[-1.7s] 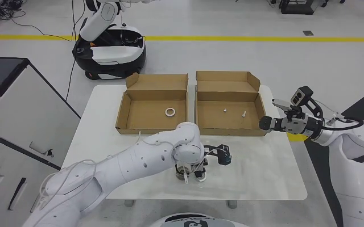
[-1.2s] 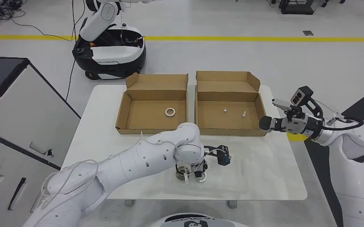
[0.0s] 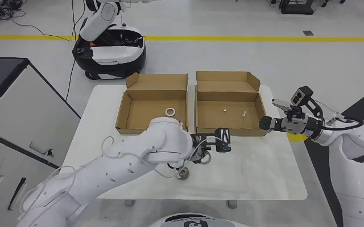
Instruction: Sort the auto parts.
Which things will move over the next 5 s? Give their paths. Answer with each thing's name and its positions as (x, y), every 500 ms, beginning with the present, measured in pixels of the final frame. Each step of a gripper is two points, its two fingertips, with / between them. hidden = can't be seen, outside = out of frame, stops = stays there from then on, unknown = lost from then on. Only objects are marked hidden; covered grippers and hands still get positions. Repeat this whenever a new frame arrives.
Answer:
silver metal ring: (204, 157) (195, 155) (187, 153) (180, 152) (173, 150) (160, 148) (151, 146) (148, 145) (134, 140) (127, 134) (120, 129)
robot's left gripper: (204, 151)/(204, 152) (195, 144)/(195, 145) (187, 145)/(187, 146) (185, 138)/(185, 139) (176, 140)/(176, 141) (157, 134)/(157, 135) (157, 134)/(157, 135) (157, 134)/(157, 135) (139, 126)/(139, 128) (107, 122)/(107, 124) (134, 113)/(134, 115)

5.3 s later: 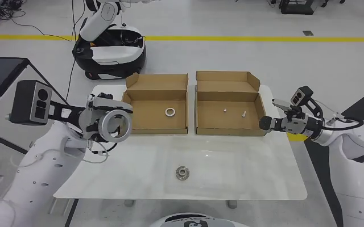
silver metal ring: (115, 125) (109, 125) (117, 122) (136, 106) (168, 93) (167, 96) (161, 105) (157, 112) (155, 113) hidden hidden
robot's left gripper: (121, 109)/(121, 111) (98, 107)/(98, 109) (118, 107)/(119, 108) (143, 88)/(144, 89) (172, 77)/(172, 78) (169, 82)/(169, 83) (161, 103)/(161, 103) (157, 108)/(157, 109) (154, 105)/(155, 113) (154, 86)/(157, 114) (178, 90)/(176, 123)

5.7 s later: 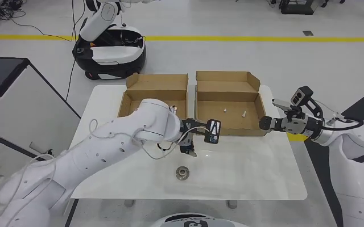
robot's left gripper: (200, 120)/(193, 158) (200, 132)/(192, 169) (195, 143)/(187, 181) (191, 151)/(184, 183) (187, 153)/(180, 181) (186, 156)/(180, 182) (193, 159)/(188, 180) (193, 148)/(186, 178) (193, 147)/(185, 180) (196, 149)/(188, 182) (191, 153)/(185, 188)

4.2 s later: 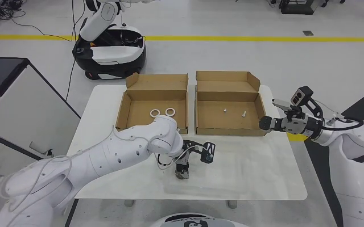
metal flange with bolt holes: (182, 173) (182, 173) (182, 173) (182, 173) (182, 173) (182, 171) (182, 171) (182, 171) (182, 170) (187, 170) (190, 168)
robot's left gripper: (193, 147)/(185, 180) (195, 152)/(187, 186) (190, 156)/(184, 188) (188, 164)/(186, 180) (186, 165)/(184, 179) (186, 166)/(185, 174) (187, 164)/(185, 178) (184, 164)/(182, 177) (183, 166)/(183, 172) (188, 165)/(187, 172) (191, 162)/(190, 169)

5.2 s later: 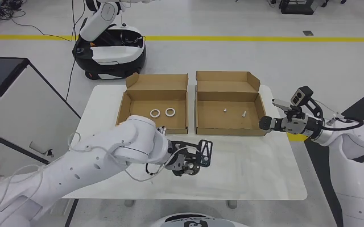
metal flange with bolt holes: (191, 167) (190, 167) (188, 165) (185, 163) (181, 162) (175, 164) (175, 164) (175, 158) (176, 151) (170, 140) (159, 125)
robot's left gripper: (193, 162)/(192, 170) (193, 162)/(191, 170) (191, 158)/(188, 167) (189, 154)/(187, 163) (179, 156)/(176, 166) (175, 157)/(171, 167) (175, 157)/(171, 167) (175, 157)/(171, 167) (175, 147)/(172, 157) (169, 130)/(167, 141) (156, 116)/(154, 128)

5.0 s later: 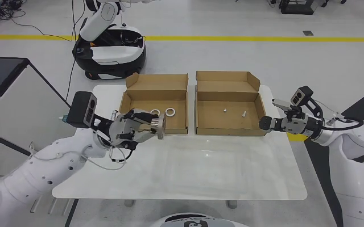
metal flange with bolt holes: (159, 125) (135, 121) (115, 125) (113, 125) (91, 121) (100, 117) (100, 114) (98, 112) (112, 115) (94, 113) (93, 113)
robot's left gripper: (156, 116)/(154, 128) (130, 107)/(125, 121) (111, 112)/(105, 129) (109, 112)/(102, 129) (88, 107)/(79, 125) (90, 103)/(80, 120) (104, 104)/(96, 120) (84, 95)/(73, 112) (111, 104)/(104, 120) (89, 101)/(79, 118) (101, 95)/(92, 110)

